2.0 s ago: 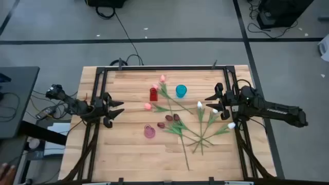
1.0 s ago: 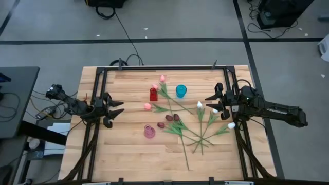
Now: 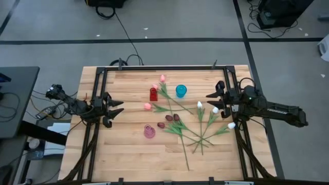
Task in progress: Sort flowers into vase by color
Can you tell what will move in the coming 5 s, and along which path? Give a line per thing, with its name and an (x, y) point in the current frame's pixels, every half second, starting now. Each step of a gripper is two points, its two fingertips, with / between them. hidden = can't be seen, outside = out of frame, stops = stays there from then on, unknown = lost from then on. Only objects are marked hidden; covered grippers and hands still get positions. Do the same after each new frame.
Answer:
white tulip: (200, 125) (200, 125) (200, 125) (200, 125) (201, 125) (199, 121) (190, 106) (184, 75) (181, 73) (177, 76) (174, 79)
pink tulip: (167, 109) (167, 109) (167, 109) (167, 109) (167, 109) (165, 110) (157, 110) stops
robot's left gripper: (123, 103)/(124, 109) (124, 111)/(122, 118) (131, 114)/(130, 120) (132, 112)/(132, 118) (131, 110)/(131, 116) (131, 110)/(131, 116) (132, 111)/(132, 117) (133, 114)/(133, 120) (133, 114)/(133, 120) (133, 114)/(133, 120) (132, 110)/(133, 115)
robot's right gripper: (207, 101)/(206, 96) (209, 88)/(209, 84) (201, 104)/(203, 102) (201, 121)/(205, 118) (199, 126)/(204, 123) (202, 122)/(202, 122) (185, 106)/(185, 105) (182, 75)/(183, 75) (178, 73)/(178, 73) (183, 84)/(184, 82) (202, 113)/(205, 112)

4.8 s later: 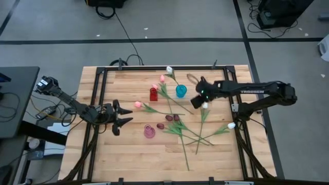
white tulip: (202, 124) (202, 124) (202, 124) (202, 124) (202, 124) (202, 124) (202, 124) (200, 121) (196, 99) (191, 74) (184, 68)
robot's right gripper: (197, 102)/(199, 100) (202, 124)/(205, 123) (201, 125)/(205, 123) (200, 125)/(204, 124) (202, 124)/(204, 123) (200, 124)/(204, 122) (200, 125)/(204, 123) (202, 124)/(202, 124) (196, 101)/(196, 101) (188, 74)/(189, 74) (182, 70)/(182, 70)

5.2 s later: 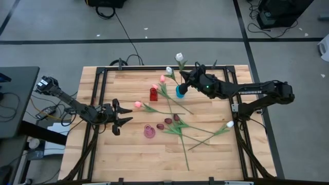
white tulip: (181, 69) (182, 81) (181, 83) (179, 85) stops
white tulip: (214, 135) (214, 135) (214, 135) (214, 135) (214, 135) (215, 134) (215, 134) (215, 132) (207, 122) (197, 94) (193, 74)
robot's left gripper: (132, 112)/(133, 118) (132, 111)/(133, 118) (132, 112)/(133, 119) (133, 114)/(132, 121) (132, 123)/(131, 130) (133, 125)/(131, 131) (133, 126)/(131, 132) (133, 126)/(131, 132) (132, 125)/(130, 132) (133, 122)/(131, 129) (133, 122)/(132, 128)
robot's right gripper: (180, 72)/(181, 72) (181, 83)/(184, 80) (194, 105)/(198, 104) (213, 127)/(219, 127) (219, 133)/(224, 134) (218, 131)/(223, 133) (217, 131)/(222, 133) (219, 131)/(219, 131) (207, 118)/(207, 118) (197, 89)/(197, 88) (190, 71)/(190, 70)

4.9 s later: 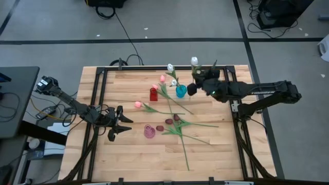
white tulip: (194, 75) (190, 70) (187, 74) (190, 79) (194, 79) stops
dark red tulip: (190, 123) (190, 123) (190, 123) (190, 123) (190, 123) (190, 123) (190, 123) (190, 124) (190, 124) (193, 126) (195, 129)
dark red tulip: (180, 135) (180, 135) (180, 135) (180, 135) (180, 135) (180, 135) (180, 135) (180, 135) (180, 135) (183, 138) (183, 142)
dark red tulip: (182, 139) (182, 139) (182, 139) (182, 139) (182, 139) (182, 139) (182, 139) (182, 139) (182, 139) (183, 143) (184, 146)
robot's left gripper: (133, 122)/(132, 128) (136, 121)/(136, 127) (137, 121)/(136, 127) (136, 119)/(135, 126) (134, 109)/(136, 115) (130, 102)/(133, 106) (132, 104)/(134, 109) (134, 109)/(136, 114) stops
robot's right gripper: (193, 74)/(193, 74) (188, 65)/(188, 65) (186, 72)/(186, 71) (185, 86)/(187, 82) (191, 102)/(193, 98) (184, 117)/(185, 113) (171, 115)/(173, 111) (170, 113)/(171, 110) (171, 110)/(171, 109) (174, 116)/(174, 115) (188, 127)/(188, 124)

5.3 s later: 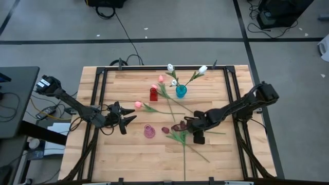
dark red tulip: (196, 130) (196, 129) (189, 121) (174, 111) (159, 111) (160, 110) (160, 109) (159, 107) (155, 104) (151, 95) (149, 80)
robot's left gripper: (135, 111)/(136, 116) (135, 111)/(136, 116) (134, 109)/(136, 114) (140, 104)/(141, 110) (150, 103)/(152, 109) (153, 99)/(155, 106) (156, 100)/(158, 107) (158, 99)/(159, 104) (158, 102)/(158, 102) (151, 89)/(151, 90) (151, 79)/(151, 80)
robot's right gripper: (194, 133)/(194, 128) (198, 133)/(199, 128) (191, 123)/(191, 122) (165, 112)/(165, 111) (157, 109)/(157, 108) (156, 106)/(156, 105) (156, 105)/(156, 104) (156, 105)/(156, 105) (157, 109)/(157, 105) (166, 117)/(165, 113) (171, 123)/(171, 119)

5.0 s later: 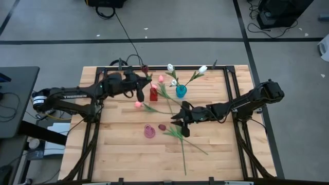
dark red tulip: (149, 80) (149, 75) (153, 79) (152, 85) (145, 90) stops
dark red tulip: (180, 138) (180, 138) (180, 138) (180, 138) (180, 138) (180, 138) (180, 138) (180, 138) (176, 132) (167, 121) (162, 116)
robot's left gripper: (151, 79)/(151, 80) (150, 74)/(150, 75) (154, 79)/(155, 80) (150, 83)/(152, 87) (142, 87)/(144, 94) (136, 92)/(139, 99) (136, 102)/(137, 110) (135, 108)/(137, 115) (136, 110)/(137, 118) (141, 109)/(142, 116) (153, 108)/(155, 116)
robot's right gripper: (171, 123)/(171, 119) (173, 124)/(173, 120) (173, 123)/(174, 118) (173, 121)/(174, 117) (174, 114)/(175, 110) (176, 113)/(178, 110) (179, 129)/(180, 125) (185, 144)/(186, 140) (184, 138)/(184, 137) (164, 118)/(164, 117) (157, 115)/(157, 114)

